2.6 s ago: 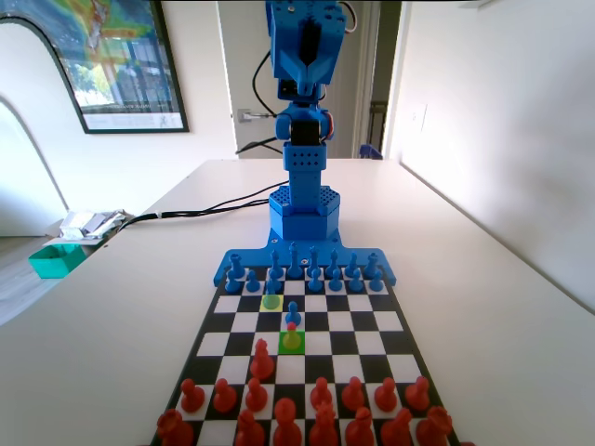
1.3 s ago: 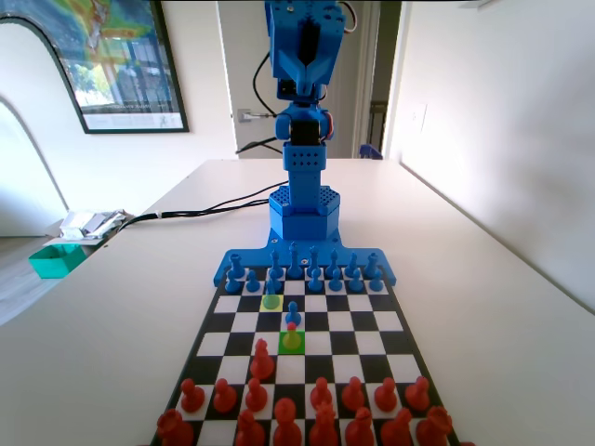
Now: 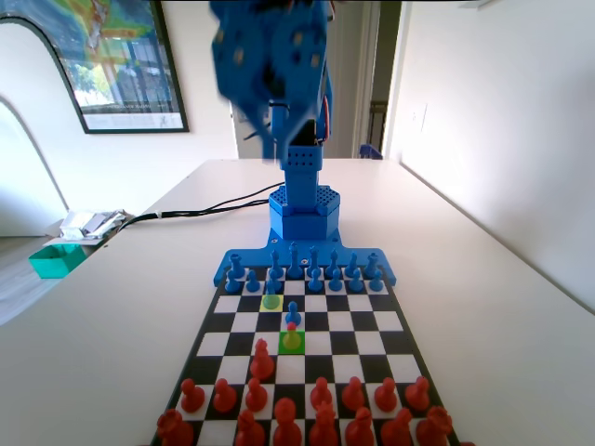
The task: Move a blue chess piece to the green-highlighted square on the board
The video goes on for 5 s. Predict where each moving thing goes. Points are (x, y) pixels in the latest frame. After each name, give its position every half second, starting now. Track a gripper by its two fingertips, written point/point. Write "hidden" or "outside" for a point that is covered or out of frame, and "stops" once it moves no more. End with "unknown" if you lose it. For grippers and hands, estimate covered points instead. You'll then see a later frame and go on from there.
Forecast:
red pawn: (292, 336) (292, 336) (292, 336) (292, 336) (292, 336) (292, 336) (292, 336) (291, 336) (288, 332) (243, 298) (189, 273)
gripper: (266, 206)/(272, 206) (268, 283)/(277, 284) (273, 344)/(286, 345) (281, 340)/(293, 340) (286, 345)/(298, 345) (286, 353)/(299, 353) (287, 355)/(299, 355) (287, 353)/(291, 353) (284, 347)/(287, 347) (242, 310)/(245, 310) (180, 282)/(183, 283)

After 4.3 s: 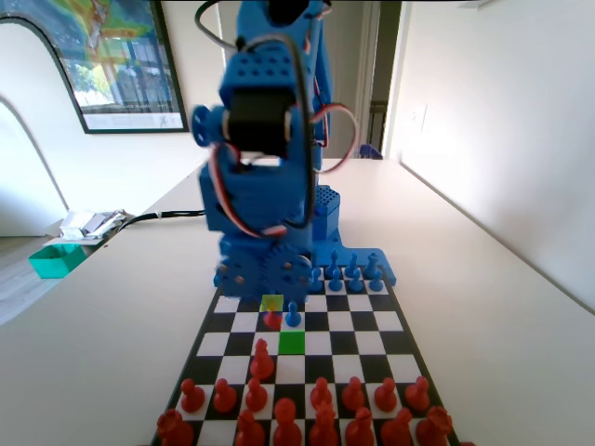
red pawn: (271, 315) (200, 272) (173, 273) (175, 293) (178, 299) stops
gripper: (269, 330)/(272, 331) (199, 287)/(202, 288) (169, 282)/(171, 283) (169, 311)/(171, 312) (171, 314)/(178, 316) (183, 292)/(192, 295) (193, 287)/(205, 289) (257, 296)/(271, 295) (267, 303)/(280, 302) (267, 309)/(280, 308) (268, 313)/(280, 312)

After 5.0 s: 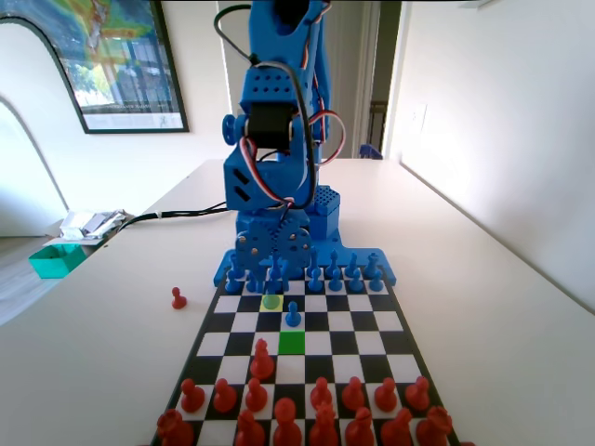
blue chess piece: (271, 296) (271, 296) (272, 296) (270, 295) (276, 309) (288, 329) (292, 336) stops
gripper: (268, 313)/(280, 312) (266, 317)/(277, 316) (267, 315)/(272, 315) (266, 312)/(268, 312) (270, 321)/(272, 321) (285, 349)/(287, 349) (286, 352)/(289, 352) (286, 356)/(302, 356) (285, 333)/(306, 334) (282, 275)/(282, 275) (300, 161)/(300, 161)

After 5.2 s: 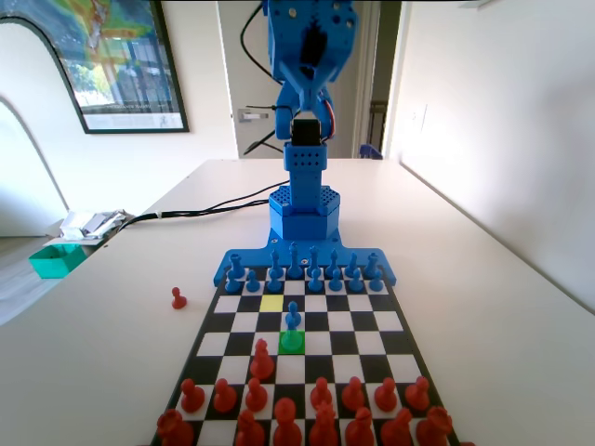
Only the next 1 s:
gripper: (302, 136)/(302, 136) (304, 138)/(304, 138) (298, 116)/(298, 116)

